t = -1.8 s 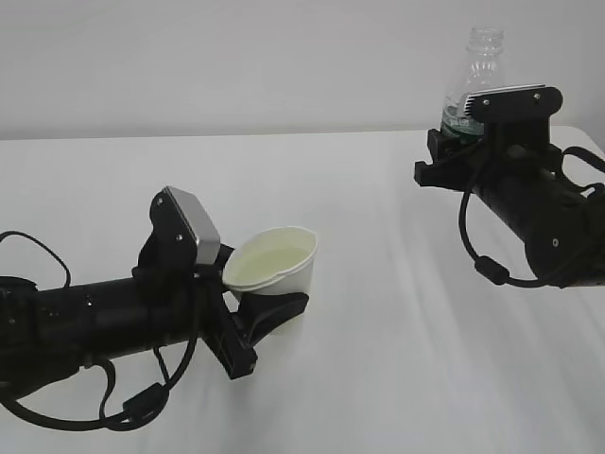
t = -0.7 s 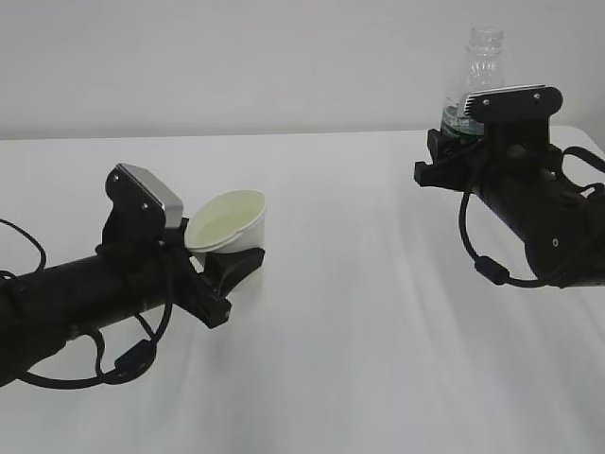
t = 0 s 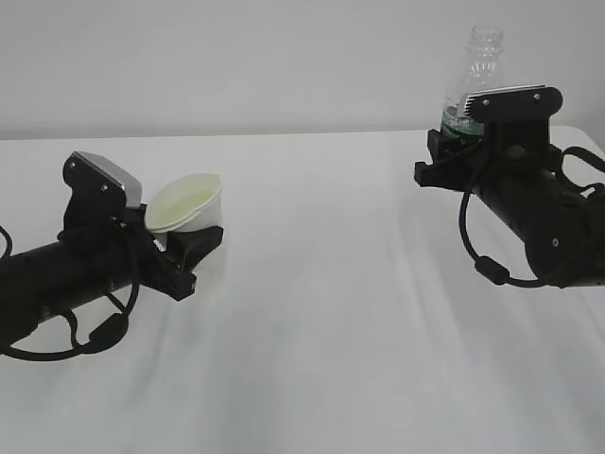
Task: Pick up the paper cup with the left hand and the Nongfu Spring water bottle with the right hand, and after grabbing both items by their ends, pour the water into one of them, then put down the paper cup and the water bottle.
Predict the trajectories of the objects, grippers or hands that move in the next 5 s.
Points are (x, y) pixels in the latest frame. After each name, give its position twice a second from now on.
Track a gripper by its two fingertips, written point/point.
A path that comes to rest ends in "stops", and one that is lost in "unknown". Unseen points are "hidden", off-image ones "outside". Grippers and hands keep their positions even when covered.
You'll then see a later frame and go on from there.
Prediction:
white paper cup: (189, 221) (157, 207) (129, 196) (101, 186) (80, 184) (60, 182) (53, 192) (55, 206) (56, 212) (59, 223) (62, 230)
clear water bottle with green label: (471, 112) (471, 112) (470, 114) (469, 116) (469, 118) (469, 119) (469, 123) (470, 130) stops
robot's left gripper: (195, 218)/(220, 235) (164, 208)/(190, 221) (133, 197)/(161, 208) (103, 190)/(132, 199) (70, 187)/(101, 193) (57, 186)/(88, 191) (58, 200)/(89, 204) (59, 212)/(90, 215) (60, 218)/(92, 221) (60, 219)/(91, 222) (65, 234)/(96, 238)
robot's right gripper: (435, 141)/(474, 135) (435, 142)/(474, 135) (435, 144)/(474, 138) (434, 146)/(473, 140) (434, 146)/(473, 140) (434, 147)/(473, 141) (435, 154)/(473, 147) (436, 161)/(474, 154) stops

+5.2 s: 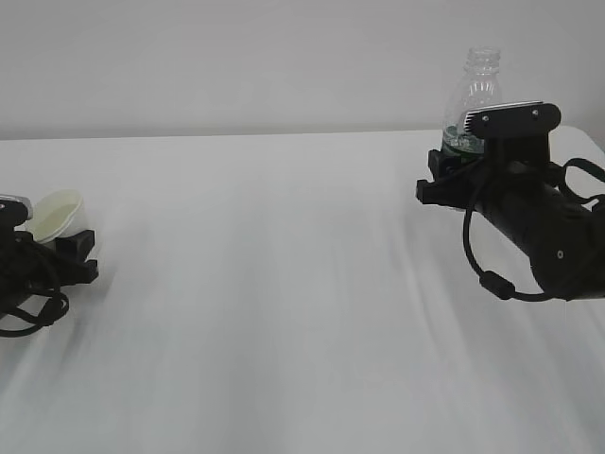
clear water bottle with green label: (470, 131) (470, 131) (470, 131) (470, 131) (470, 131) (470, 132) (468, 144) (464, 160) (462, 177) (462, 183) (460, 189)
robot's left gripper: (65, 234)/(95, 238) (62, 234)/(105, 239) (60, 236)/(105, 242) (46, 242)/(93, 247) (39, 252)/(88, 261) (32, 225)/(83, 235) (23, 205)/(76, 215) stops
robot's right gripper: (436, 161)/(474, 154) (436, 161)/(474, 154) (436, 161)/(474, 154) (436, 161)/(474, 154) (436, 160)/(474, 154) (436, 160)/(474, 154) (435, 165)/(473, 159) (432, 189)/(469, 182) (432, 199)/(468, 194) (431, 202)/(467, 197) (430, 208)/(466, 203)

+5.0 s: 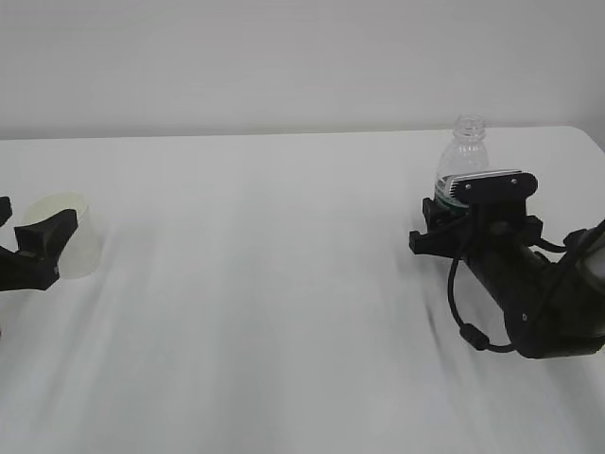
robot's left gripper: (23, 206)/(75, 216) (23, 206)/(75, 216) (23, 206)/(75, 216) (23, 206)/(75, 216) (23, 206)/(75, 216) (17, 196)/(71, 205) (0, 170)/(56, 180) outside/(36, 160) outside/(6, 135) outside outside
robot's right gripper: (430, 208)/(466, 203) (429, 208)/(464, 203) (420, 216)/(458, 209) (414, 220)/(463, 210) (420, 213)/(470, 204) (429, 219)/(481, 211) (437, 217)/(492, 209) (452, 210)/(509, 202) (467, 186)/(527, 178) (491, 139)/(556, 129) (517, 112)/(586, 101)

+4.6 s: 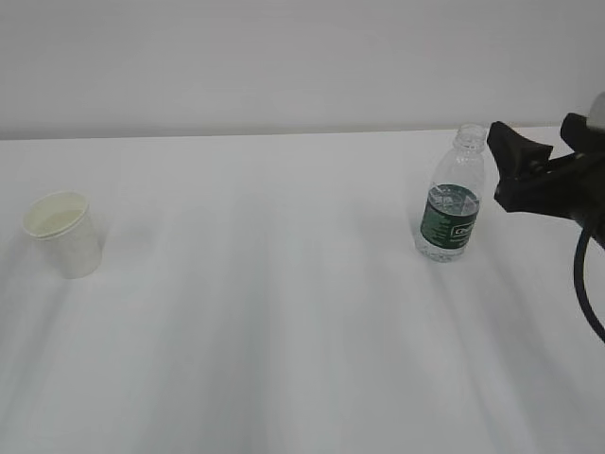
robot's right gripper: (496, 131)/(562, 121) (523, 107)/(593, 95) (554, 92)/outside (597, 91)/outside outside outside outside outside outside outside outside

